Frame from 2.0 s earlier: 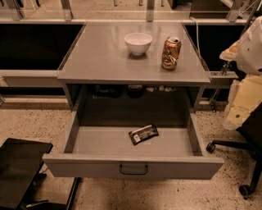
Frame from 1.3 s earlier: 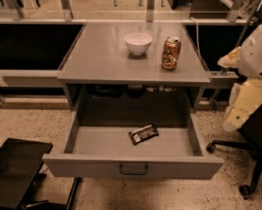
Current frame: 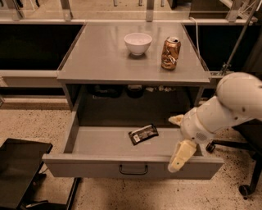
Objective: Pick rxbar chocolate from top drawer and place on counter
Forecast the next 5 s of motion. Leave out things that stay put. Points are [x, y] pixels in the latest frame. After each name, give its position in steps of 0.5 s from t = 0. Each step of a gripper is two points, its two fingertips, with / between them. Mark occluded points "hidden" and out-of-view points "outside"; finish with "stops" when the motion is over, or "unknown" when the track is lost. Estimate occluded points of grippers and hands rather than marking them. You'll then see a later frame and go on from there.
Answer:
robot gripper with yellow fingers: [171, 170]/[169, 119] [148, 181]/[149, 130] [146, 180]/[147, 130] [147, 173]/[149, 123] [147, 155]/[148, 105] [146, 143]/[147, 94] [144, 144]/[145, 96] [147, 138]/[151, 95] [149, 128]/[160, 88] [148, 129]/[160, 91] [147, 137]/[160, 102]

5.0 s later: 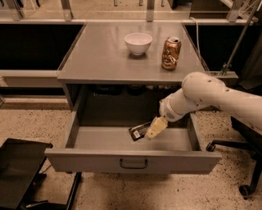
black chocolate rxbar: [144, 130] [144, 130] [144, 130] [144, 130] [144, 130] [144, 131] [145, 130] [143, 127] [143, 113] [138, 95] [136, 91]
robot gripper with yellow fingers: [147, 137]/[160, 102] [141, 144]/[154, 113] [138, 145]/[152, 118] [138, 142]/[150, 119] [138, 140]/[149, 121] [138, 136]/[146, 123] [139, 134]/[142, 128] [141, 123]/[143, 119] [138, 106]/[140, 102] [132, 85]/[134, 81] [129, 81]/[131, 78]

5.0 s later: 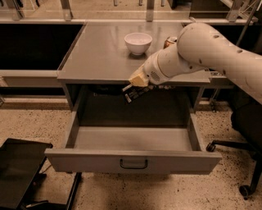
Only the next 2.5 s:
black chocolate rxbar: [136, 91] [117, 91] [115, 126] stops
robot gripper with yellow fingers: [129, 81]/[131, 78] [103, 63]/[104, 60] [86, 40]/[88, 36] [85, 23]/[87, 19] [85, 23]/[86, 19] [83, 30]/[89, 16]

